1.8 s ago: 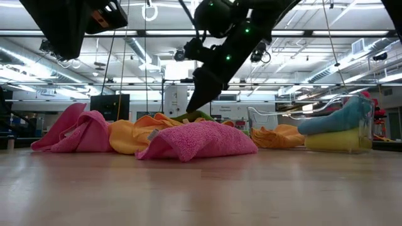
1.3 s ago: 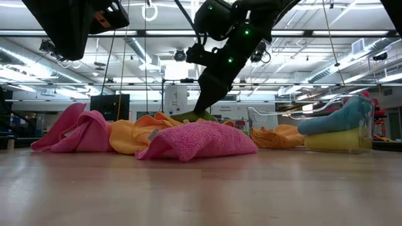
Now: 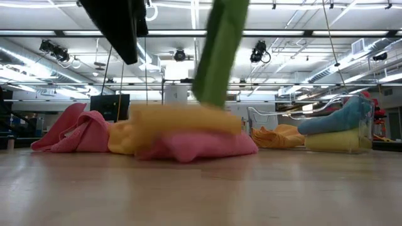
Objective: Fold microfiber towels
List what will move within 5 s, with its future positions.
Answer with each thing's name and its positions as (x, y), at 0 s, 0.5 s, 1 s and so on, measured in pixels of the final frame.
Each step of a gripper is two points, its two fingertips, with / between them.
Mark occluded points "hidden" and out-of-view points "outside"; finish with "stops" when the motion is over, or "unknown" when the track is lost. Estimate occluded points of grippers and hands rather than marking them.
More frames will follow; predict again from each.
green microfiber towel: (223, 31) (371, 13) (353, 97) (342, 153) (342, 161) (342, 164) (341, 167) (329, 170) (322, 175) (317, 178) (317, 178)
orange microfiber towel: (171, 127) (165, 134) stops
robot's left gripper: (131, 61)/(131, 60) (168, 23)/(169, 17) (173, 5)/outside (200, 7)/outside (246, 62)/(250, 44) (255, 111)/(250, 109) (261, 149)/(257, 154) (222, 165)/(221, 166) (141, 77)/(140, 77) (167, 23)/(154, 7) (222, 165)/(202, 160)
robot's right gripper: outside outside outside (345, 90)/(342, 91) (401, 97)/(389, 105) (387, 35)/(369, 54) outside/(345, 21) outside/(345, 17) (390, 23)/(368, 53) (391, 27)/(369, 58) (380, 25)/(364, 56)

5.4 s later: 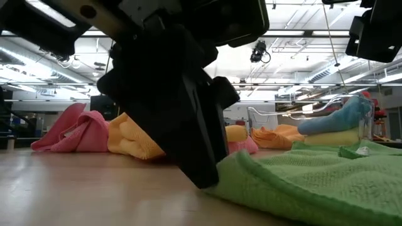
green microfiber towel: (317, 178) (320, 130) (256, 111) (210, 127) (210, 137) (209, 145) (200, 143) (192, 140) (188, 139) (194, 136) (213, 122)
robot's left gripper: (220, 188)/(201, 191) (220, 84)/(220, 84) (215, 10)/(215, 10) (158, 65)/(158, 65) (151, 86)/(150, 86) (134, 108)/(133, 108) (150, 84)/(150, 84) (153, 103)/(150, 102) (148, 72)/(144, 65) (139, 66)/(135, 60) (181, 9)/outside
robot's right gripper: (380, 24)/(364, 56) (390, 24)/(371, 56) outside/(355, 12) (339, 7)/(325, 30) (276, 124)/(276, 126) (299, 92)/(294, 102) (302, 71)/(298, 86) (256, 94)/(259, 104) (221, 113)/(222, 116) (216, 123)/(215, 124) (243, 64)/(243, 64)

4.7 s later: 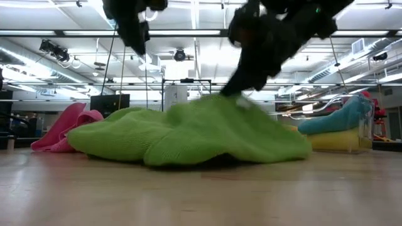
green microfiber towel: (198, 133) (223, 115) (238, 117) (278, 124) (320, 141) (333, 153) (333, 154) (333, 154) (331, 154) (312, 154) (302, 156)
orange microfiber towel: hidden (165, 136) (165, 136) (163, 134) (162, 134) (162, 134) (162, 134) (162, 134) (161, 134) (143, 132) (136, 132)
fluffy pink towel: hidden (198, 148) hidden (192, 149) (192, 149) (192, 149) (192, 149) (191, 149) (187, 149) (167, 146) (158, 145)
smooth pink towel: (77, 132) (77, 132) (77, 132) (77, 132) (77, 132) (77, 132) (77, 132) (77, 132) (77, 132) (61, 131) (57, 131)
robot's left gripper: (142, 55)/(139, 45) (202, 12)/outside (163, 118)/(162, 103) (77, 140)/(48, 145) (162, 41)/(150, 25) (242, 81)/(246, 73) (273, 120)/(280, 118) (292, 138)/(297, 138) (247, 158)/(249, 159) (199, 157)/(199, 157) (185, 134)/(185, 135)
robot's right gripper: (222, 97)/(222, 97) (248, 51)/(248, 52) (273, 69)/(273, 69) (330, 53)/(329, 54) outside (401, 104)/(384, 108) outside outside outside outside/(392, 96) (382, 161)/(361, 160)

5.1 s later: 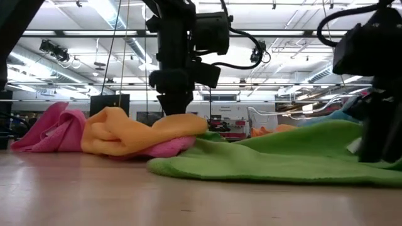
green microfiber towel: (300, 157) (320, 175) (323, 179) (323, 179) (310, 180) (277, 181) (267, 182) (292, 182) stops
orange microfiber towel: (136, 132) (114, 132) (110, 132) stops
robot's left gripper: (179, 135)/(178, 135) (189, 129)/(187, 128) (224, 108)/(222, 106) (237, 115)/(211, 106) (239, 186)/(236, 190) (131, 201)/(106, 206) (147, 195)/(130, 196) (235, 150)/(238, 142) (211, 130)/(192, 108) (165, 139)/(133, 115) (164, 139)/(134, 116)
robot's right gripper: (401, 169)/(373, 169) outside outside outside outside outside outside outside outside/(389, 125) outside outside

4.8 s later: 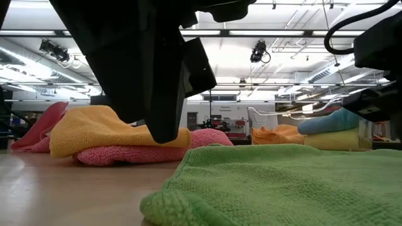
green microfiber towel: (292, 182) (292, 182) (292, 182) (292, 183) (292, 184) (292, 186) (292, 187) (292, 187) (292, 187) (292, 187) (292, 128)
robot's left gripper: (163, 139)/(132, 116) (168, 138)/(143, 118) (179, 135)/(155, 114) (192, 202)/(126, 206) (165, 223)/outside outside outside outside outside outside (179, 102)/(178, 100)
robot's right gripper: outside outside outside outside/(398, 128) outside outside outside outside outside outside outside

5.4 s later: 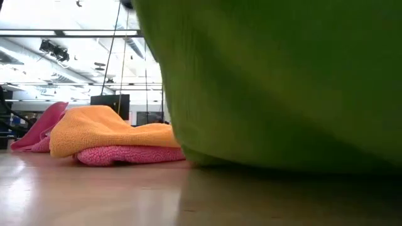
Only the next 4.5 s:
green microfiber towel: (292, 82) (258, 113) (288, 146) (296, 158) (303, 163) (308, 165) (308, 169) (308, 174) (308, 180) (298, 186)
robot's left gripper: outside outside (214, 86)/(214, 83) (221, 117)/(221, 116) (215, 142)/(215, 141) (218, 142)/(218, 141) (219, 141)/(221, 140) (232, 111)/(241, 96) (228, 171)/(232, 167) (244, 167)/(259, 153)
robot's right gripper: outside outside outside outside outside outside outside outside outside (392, 163)/(380, 158)

